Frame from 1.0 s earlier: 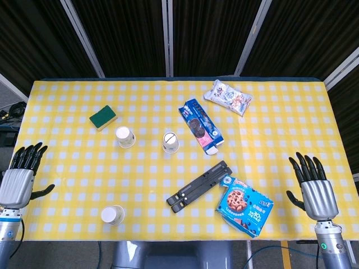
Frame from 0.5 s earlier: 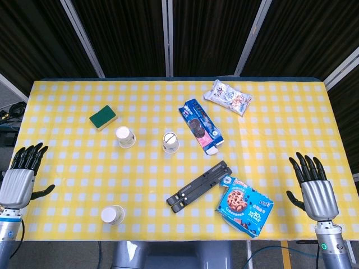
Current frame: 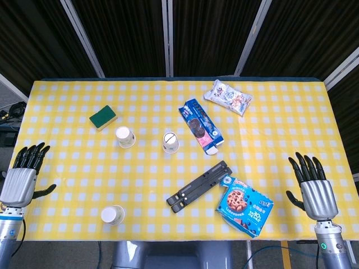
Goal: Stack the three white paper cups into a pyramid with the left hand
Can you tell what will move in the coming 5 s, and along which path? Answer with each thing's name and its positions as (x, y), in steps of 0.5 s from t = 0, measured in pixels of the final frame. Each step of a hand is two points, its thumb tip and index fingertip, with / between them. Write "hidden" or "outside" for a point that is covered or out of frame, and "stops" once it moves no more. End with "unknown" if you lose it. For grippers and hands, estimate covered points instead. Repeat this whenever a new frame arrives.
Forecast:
white paper cup: (113, 215) (113, 215) (113, 215) (113, 215) (113, 215) (115, 215) (114, 210) (124, 183) (142, 156) (149, 144) (153, 142)
left hand: (56, 185)/(49, 146) (57, 186)/(50, 146) (66, 193)/(66, 159) (84, 208)/(95, 182) (99, 220)/(115, 195) (107, 219)/(118, 203) (105, 214)/(117, 199) (116, 189)/(126, 173) (135, 160)/(144, 145) (143, 147)/(151, 133) (149, 145)/(157, 128)
right hand: (287, 191)/(289, 157) (287, 192)/(288, 158) (287, 192)/(288, 158) (288, 191)/(290, 158) (288, 190)/(291, 156) (289, 189)/(293, 156) (289, 190)/(293, 156) (292, 188)/(296, 154) (296, 185)/(302, 151) (299, 184)/(306, 150) (300, 183)/(307, 149)

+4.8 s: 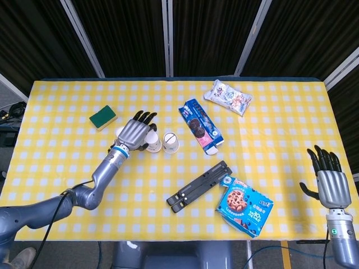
white paper cup: (126, 137) (126, 137) (126, 137) (126, 137) (127, 136) (128, 134) (138, 130) (151, 133) (157, 135) (159, 135) (160, 133)
left hand: (148, 145)/(155, 131) (149, 146)/(160, 125) (135, 145)/(146, 115) (116, 142)/(122, 123) (119, 140)/(126, 123) (122, 136)/(128, 123) (131, 133)/(139, 118) (144, 136)/(152, 121) (150, 137)/(159, 123) (152, 138)/(161, 120) (147, 141)/(158, 109)

